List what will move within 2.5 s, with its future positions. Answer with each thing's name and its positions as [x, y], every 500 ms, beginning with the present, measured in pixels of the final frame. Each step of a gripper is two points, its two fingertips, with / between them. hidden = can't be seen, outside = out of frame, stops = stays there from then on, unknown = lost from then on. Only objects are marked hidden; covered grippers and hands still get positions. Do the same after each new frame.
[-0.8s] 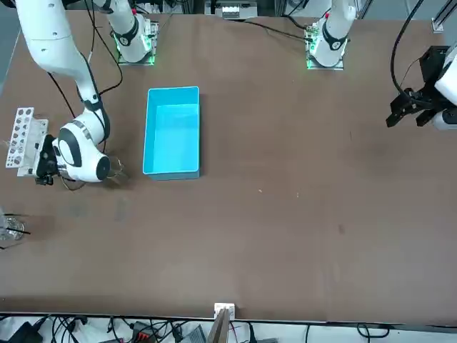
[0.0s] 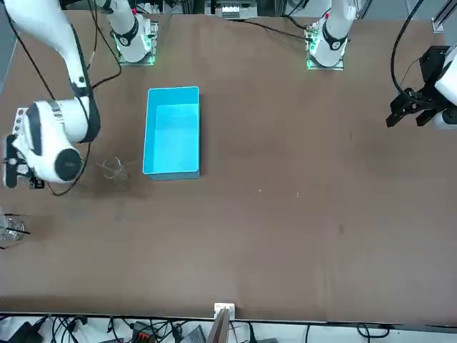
left gripper: [43, 188]/[31, 187] [44, 186]/[34, 188] [56, 183]/[40, 178] [62, 176]/[41, 169] [63, 166]/[39, 159] [57, 149]/[28, 144]

